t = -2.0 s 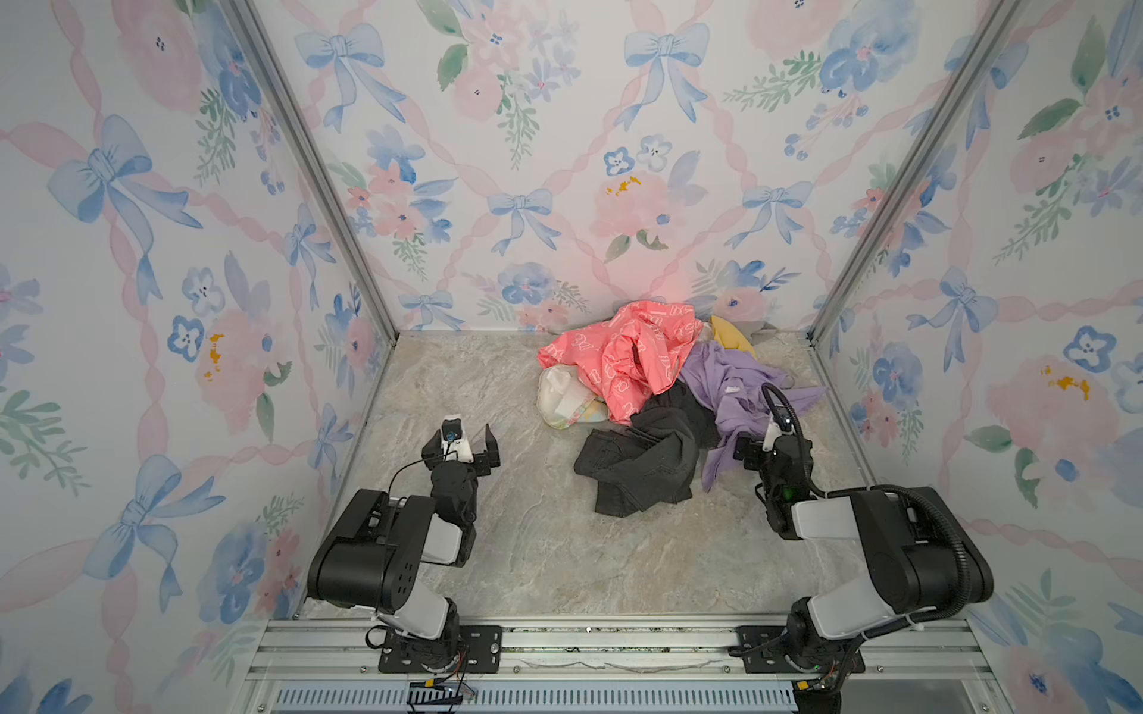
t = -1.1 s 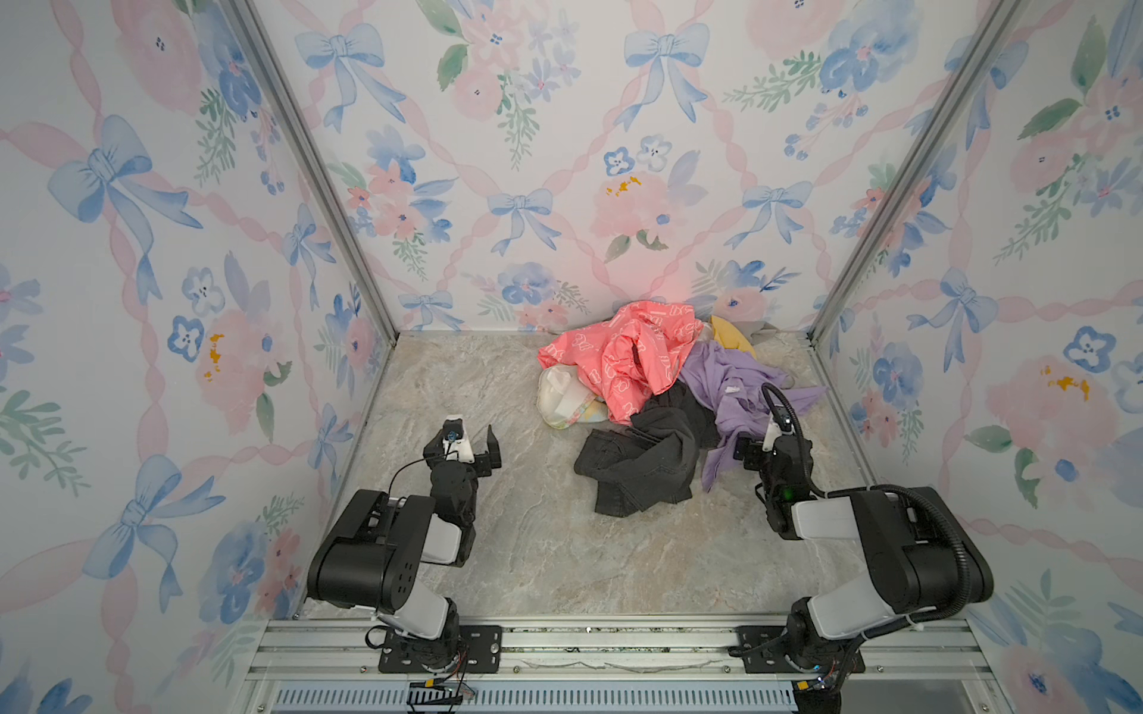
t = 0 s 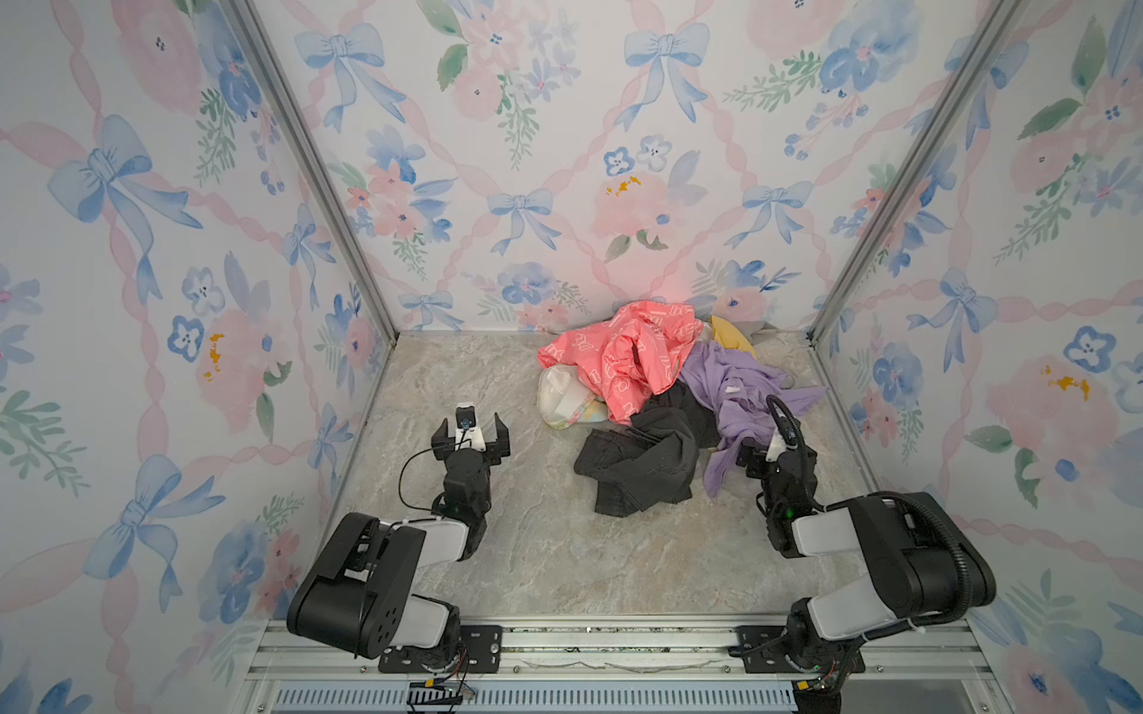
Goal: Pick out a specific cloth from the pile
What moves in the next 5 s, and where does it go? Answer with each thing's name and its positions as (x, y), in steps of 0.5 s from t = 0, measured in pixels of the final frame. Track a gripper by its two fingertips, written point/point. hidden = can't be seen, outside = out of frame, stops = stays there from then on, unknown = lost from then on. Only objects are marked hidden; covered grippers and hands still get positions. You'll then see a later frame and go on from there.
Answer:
robot's left gripper: (449, 420)/(495, 416) (447, 396)/(494, 386) (479, 390)/(523, 384) (501, 389)/(542, 386) (512, 396)/(553, 393) (562, 396)/(603, 410) (583, 396)/(624, 420) (586, 401)/(626, 425) (601, 394)/(641, 421) (612, 393)/(649, 424) (612, 397)/(646, 428)
robot's right gripper: (748, 433)/(793, 440) (781, 422)/(831, 439) (813, 405)/(866, 430) (737, 372)/(787, 380) (696, 355)/(743, 351) (732, 366)/(779, 369) (767, 351)/(809, 369) (750, 326)/(778, 339) (739, 327)/(764, 335) (741, 332)/(761, 339) (737, 332)/(752, 338)

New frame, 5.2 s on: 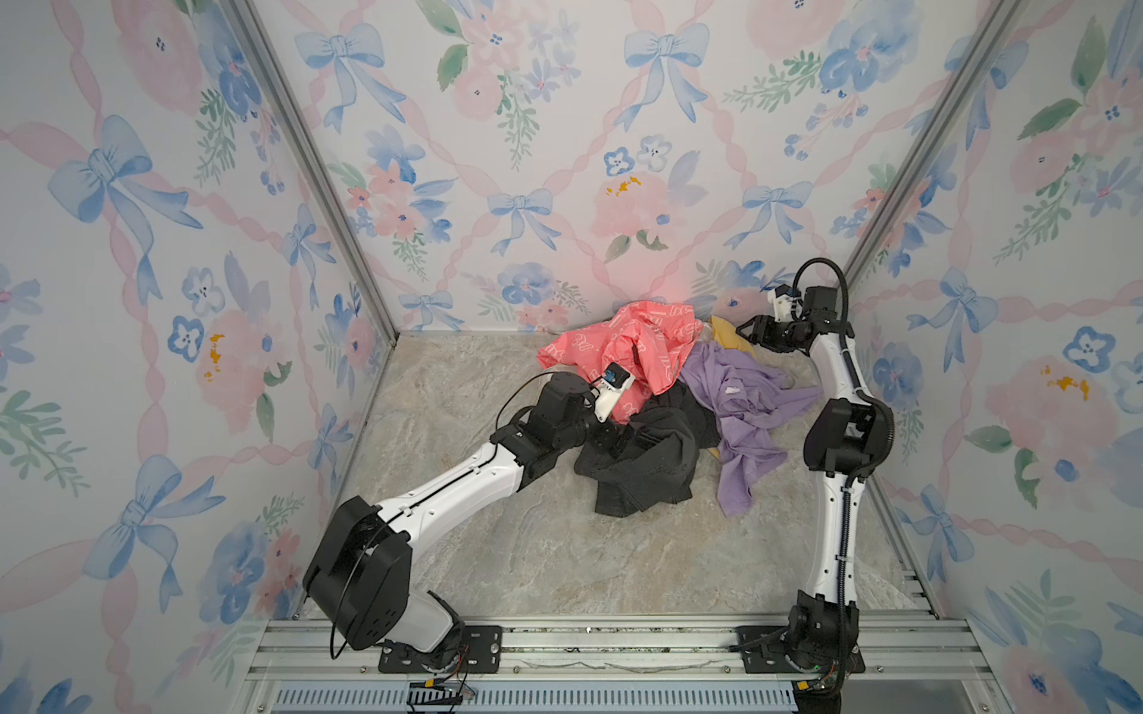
yellow cloth: (732, 350) (729, 348) (728, 346) (728, 338) (737, 303) (744, 273) (734, 270) (699, 301) (673, 331) (668, 324) (601, 297)
purple cloth: (745, 411) (745, 411) (745, 411) (747, 402) (760, 377) (768, 388) (772, 399) stops
robot's left gripper: (609, 396)/(643, 427) (607, 395)/(642, 425) (607, 396)/(641, 426) (603, 393)/(637, 422) (595, 394)/(630, 420) (586, 386)/(624, 411) (575, 366)/(620, 386) (612, 303)/(660, 326) (664, 291)/(709, 316) (668, 284)/(670, 285) (579, 234)/(581, 234)
robot's right gripper: (736, 330)/(751, 335) (730, 336)/(744, 341) (730, 337)/(731, 337) (743, 315)/(744, 316) (768, 269)/(769, 269) (780, 210)/(781, 210) (781, 153)/(782, 153) (733, 174)/(735, 174) (685, 211)/(687, 211) (691, 235)/(692, 234) (665, 277)/(682, 269)

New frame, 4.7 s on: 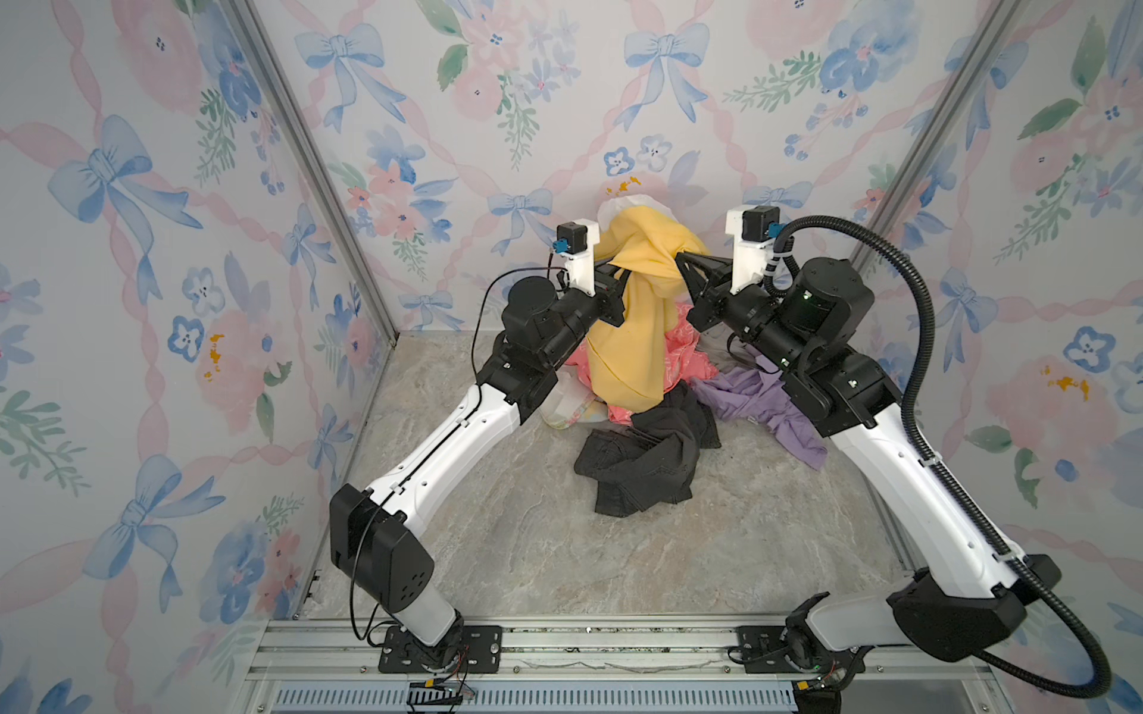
yellow cloth: (636, 300) (570, 295) (504, 300) (481, 325) (444, 336) (433, 336) (444, 362) (453, 382) stops
robot's left gripper: (629, 255)/(631, 256) (553, 247)/(555, 247) (488, 256)/(490, 256) (464, 286)/(466, 285) (409, 288)/(411, 288) (401, 291)/(402, 291) (413, 331)/(414, 330) (425, 350)/(426, 350) (429, 366)/(431, 366) (412, 376)/(436, 376) (396, 377)/(437, 375)
robot's right gripper: (681, 255)/(682, 254) (647, 311)/(666, 300) (627, 376)/(653, 354) (615, 445)/(640, 407) (609, 464)/(633, 422) (601, 457)/(626, 416) (592, 466)/(616, 427) stops

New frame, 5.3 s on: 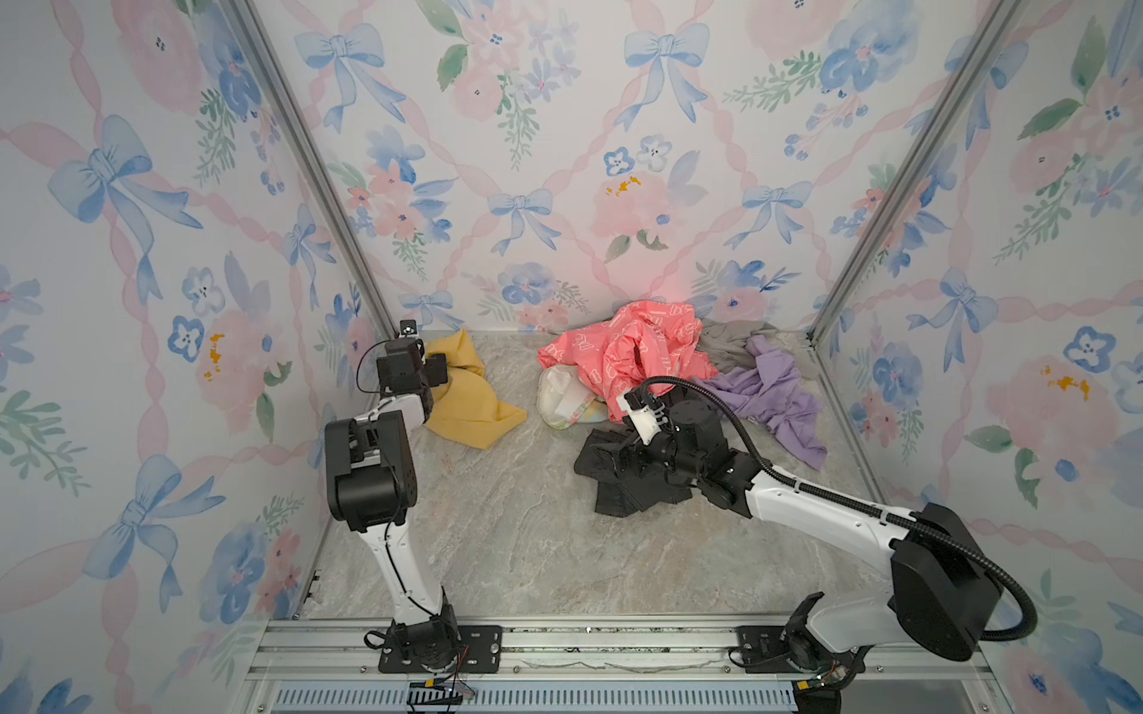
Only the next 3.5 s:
robot's left gripper: (392, 361)/(434, 358) (403, 360)/(442, 356) (438, 379)/(478, 378) (450, 405)/(496, 404) (455, 433)/(501, 432) (428, 433)/(473, 425) (442, 435)/(487, 431) (442, 436)/(487, 431)
robot's right gripper: (594, 447)/(624, 420) (603, 436)/(636, 412) (644, 426)/(683, 411) (708, 432)/(757, 422) (750, 445)/(800, 450) (742, 445)/(788, 450) (743, 419)/(787, 423) (737, 426)/(781, 429)

